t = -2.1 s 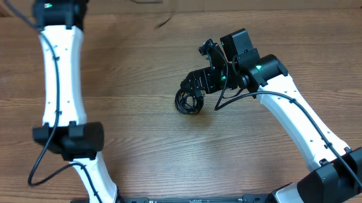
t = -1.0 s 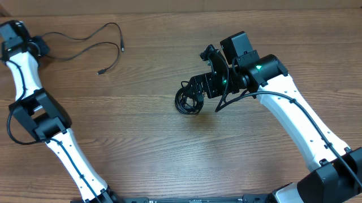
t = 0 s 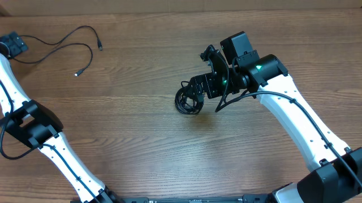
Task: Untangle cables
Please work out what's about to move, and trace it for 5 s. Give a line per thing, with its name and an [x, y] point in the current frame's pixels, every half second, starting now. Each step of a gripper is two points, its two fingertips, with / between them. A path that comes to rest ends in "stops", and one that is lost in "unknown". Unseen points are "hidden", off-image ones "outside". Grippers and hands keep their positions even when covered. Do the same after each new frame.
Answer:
robot's left gripper: outside/[19, 43] [9, 60]/[25, 49] [2, 51]/[7, 48] [18, 56]/[22, 54] [13, 41]/[16, 38] [6, 48]/[8, 47] [11, 72]/[15, 69] [14, 75]/[21, 70] [17, 59]/[33, 45] [16, 84]/[35, 73] [11, 70]/[14, 68]
robot's right gripper: [186, 93]/[209, 87] [187, 94]/[209, 87] [187, 96]/[209, 88] stops

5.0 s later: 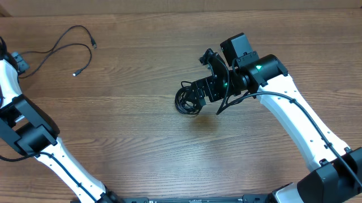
thin black cable with dark plugs: [58, 51] [53, 51] [48, 50] [45, 50] stops
robot's left gripper: [11, 70]/[14, 68] outside [3, 68]/[28, 57] outside/[20, 35] [65, 54]/[90, 45] [78, 71]/[78, 71] [57, 68]/[58, 68] [42, 54]/[42, 54] [49, 37]/[49, 37] [114, 36]/[117, 35] [184, 86]/[190, 86]
robot's right gripper: [188, 98]/[210, 90] [188, 98]/[210, 89] [188, 97]/[210, 89] [189, 100]/[211, 92] [189, 100]/[211, 92] [189, 100]/[211, 92] [190, 101]/[211, 93] [190, 103]/[212, 95] [193, 108]/[216, 102] [207, 103]/[231, 103] [251, 84]/[273, 95]

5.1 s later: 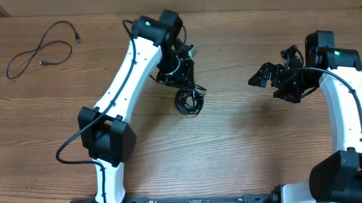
black cable with silver plugs: [189, 99] [189, 99] [189, 99] [189, 99] [193, 91] [198, 81] [202, 74] [202, 82] [211, 86] [219, 90] [227, 91]
small coiled black cable: [189, 101] [189, 101] [189, 101] [189, 101] [191, 94] [193, 86] [194, 79] [189, 82] stops
robot's left gripper: [186, 87]/[195, 87] [147, 90]/[172, 79] [121, 98]/[146, 86] [121, 99]/[146, 87] [123, 87]/[147, 75] [123, 87]/[147, 75] [123, 87]/[147, 75] [123, 87]/[147, 75] [128, 88]/[152, 75] [176, 100]/[198, 93] [190, 100]/[209, 90]
robot's right gripper: [250, 83]/[273, 93] [241, 77]/[263, 84] [202, 87]/[222, 80] [199, 88]/[214, 78] [194, 91]/[203, 84] [197, 79]/[197, 79] [205, 54]/[205, 54] [197, 60]/[197, 60] [226, 65]/[226, 65] [241, 52]/[241, 52] [245, 50]/[245, 50]

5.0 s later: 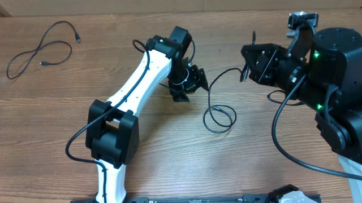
black cable with silver plugs: [227, 91] [239, 74] [243, 75] [246, 78] [246, 78] [246, 79] [246, 80] [244, 84] [243, 88] [245, 93] [250, 105]
robot's left gripper: [190, 100]/[209, 90] [187, 119]/[209, 113] [203, 115]/[221, 112] [208, 110]/[225, 108] [208, 113]/[220, 111] [209, 108]/[220, 106] [211, 108]/[218, 107] [212, 110]/[212, 110] [190, 105]/[190, 105] [208, 117]/[219, 117] [212, 120]/[214, 120]
robot's right gripper: [245, 50]/[245, 50] [265, 23]/[265, 23] [268, 25]/[268, 25] [271, 28]/[271, 28] [270, 29]/[270, 29] [270, 31]/[270, 31] [270, 33]/[270, 33] [269, 36]/[269, 36] [275, 38]/[276, 39] stops

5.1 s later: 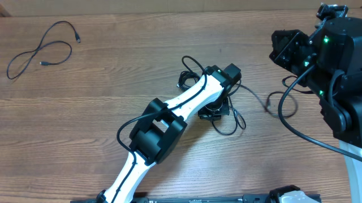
black cable with silver plugs: [251, 107] [250, 105] [242, 100] [238, 99] [230, 98] [212, 95] [209, 59] [217, 73] [221, 72] [218, 75] [216, 79]
robot's left gripper: [213, 120]/[213, 120] [202, 118]/[202, 118] [185, 87]/[185, 87] [170, 77]/[183, 75] [148, 82]/[180, 71] [137, 84]/[167, 70] [151, 84]/[181, 77] [161, 77]/[190, 80] [175, 84]/[200, 91] [187, 94]/[201, 97] [193, 95]/[194, 95]
robot's right gripper: [275, 36]/[276, 37] [271, 45]/[283, 52] [267, 55]/[288, 68] [239, 73]/[263, 85] [222, 99]/[232, 103] [210, 89]/[210, 89] [223, 55]/[223, 55] [225, 49]/[225, 49] [226, 47]/[226, 47] [225, 46]/[225, 46] [222, 44]/[222, 44]

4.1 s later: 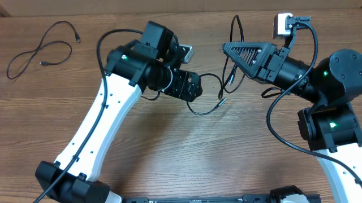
black cable with silver plugs: [220, 71] [218, 75] [215, 80] [209, 89] [193, 102] [182, 102] [178, 104] [175, 105] stops
robot's left gripper: [176, 85]/[201, 92] [188, 94]/[200, 97] [193, 95]/[194, 95] [184, 91]/[184, 91] [170, 96]/[170, 96] [132, 107]/[133, 107] [111, 112]/[111, 112] [109, 113]/[110, 113] [108, 113]/[109, 113] [108, 113]/[109, 113] [107, 108]/[107, 108]
robot's right gripper: [226, 47]/[226, 47] [224, 45]/[224, 45] [222, 45]/[222, 45] [239, 54]/[240, 55] [257, 63]/[268, 75] [219, 84]/[236, 92] [199, 94]/[211, 95] [194, 99]/[203, 100] [196, 101]/[201, 100] [200, 102]/[200, 102] [221, 73]/[221, 73]

